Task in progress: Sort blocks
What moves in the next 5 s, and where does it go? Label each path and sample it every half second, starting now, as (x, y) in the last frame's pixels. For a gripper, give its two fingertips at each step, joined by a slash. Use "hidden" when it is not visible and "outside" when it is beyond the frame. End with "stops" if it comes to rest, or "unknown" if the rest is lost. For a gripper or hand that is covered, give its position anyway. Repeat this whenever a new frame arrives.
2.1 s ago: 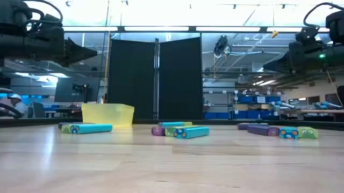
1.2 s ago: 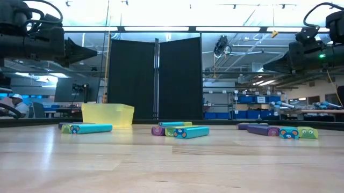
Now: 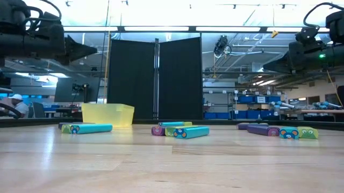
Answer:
purple block: (70, 125) (70, 125) (70, 125) (70, 125) (70, 125) (70, 125) (69, 125) (63, 125) (52, 101) (44, 58) hidden
robot's left gripper: (96, 50)/(96, 50) (94, 32)/(94, 32) (100, 21)/(100, 21) (93, 66)/(93, 66) (78, 102)/(74, 101) (78, 119)/(67, 120) (74, 129)/(62, 130) (69, 132)/(62, 133) (72, 104)/(67, 104) (7, 51)/outside outside

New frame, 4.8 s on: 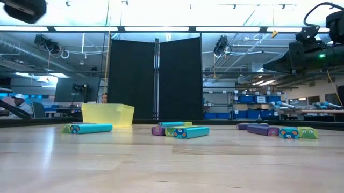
robot's left gripper: outside outside outside outside outside outside (4, 29)/(4, 29) (95, 36)/(95, 36) (144, 59)/(144, 58) (152, 80)/(152, 80) (158, 74)/(158, 74)

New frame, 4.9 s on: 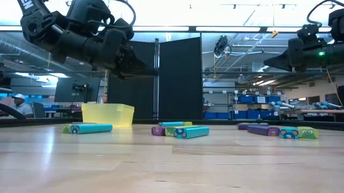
robot's left gripper: (158, 73)/(158, 73) (159, 73)/(159, 73) (160, 68)/(160, 68) (161, 66)/(161, 66) (161, 66)/(161, 66) (161, 67)/(161, 66) (160, 70)/(160, 70) (159, 74)/(159, 74) (159, 74)/(159, 74) (159, 76)/(159, 76) (157, 80)/(157, 80)
robot's right gripper: (264, 63)/(264, 63) (263, 56)/(264, 57) (256, 71)/(257, 72) (251, 51)/(251, 53) (238, 40)/(238, 41) (219, 61)/(219, 63) (214, 77)/(214, 79) (217, 84)/(218, 86) (214, 75)/(214, 78) (194, 90)/(195, 92) (191, 84)/(192, 86)

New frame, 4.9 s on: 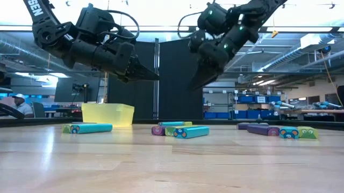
teal block: (171, 124) (171, 124) (171, 124) (171, 124) (171, 124) (171, 124) (171, 124) (157, 109) (137, 88) (125, 76) hidden
robot's left gripper: (158, 78)/(158, 78) (155, 80)/(155, 80) (154, 82)/(154, 82) (158, 90)/(159, 89) (163, 111)/(169, 111) (164, 124)/(172, 125) (162, 128)/(167, 129) (161, 112)/(164, 113) (148, 71)/(149, 70) (111, 85)/(113, 86) (111, 113)/(112, 114)
robot's right gripper: (189, 87)/(190, 90) (194, 83)/(195, 85) (186, 81)/(186, 82) (191, 87)/(192, 89) (205, 77)/(206, 79) (202, 73)/(203, 74) (201, 71)/(202, 73) (212, 55)/(213, 57) (222, 43)/(224, 46) (216, 59)/(217, 61) (213, 68)/(214, 70)

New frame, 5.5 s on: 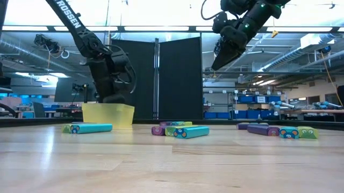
teal block: (191, 132) (191, 132) (191, 132) (191, 132) (191, 132) (190, 132) (204, 133) (207, 133) (220, 133) (259, 96) (304, 53)
robot's left gripper: (112, 116)/(115, 118) (127, 95)/(130, 95) (142, 66)/(143, 64) (141, 59)/(140, 57) (141, 56)/(140, 53) (141, 58)/(139, 55) (140, 58)/(139, 56) (140, 58)/(139, 56) (140, 60)/(138, 58) stops
robot's right gripper: (213, 68)/(214, 69) (214, 61)/(216, 63) (230, 64)/(231, 66) (247, 73)/(243, 78) (209, 100)/(201, 102) (202, 126)/(195, 126) (212, 105)/(205, 109) (206, 116)/(197, 117) (220, 136)/(209, 136) (221, 132)/(216, 133) (266, 58)/(257, 66)

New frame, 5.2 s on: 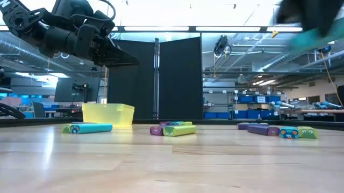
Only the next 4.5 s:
robot's right gripper: (338, 33)/(327, 45) outside outside outside outside outside outside (269, 79)/(269, 79) (243, 100)/(243, 100) (238, 98)/(238, 99)

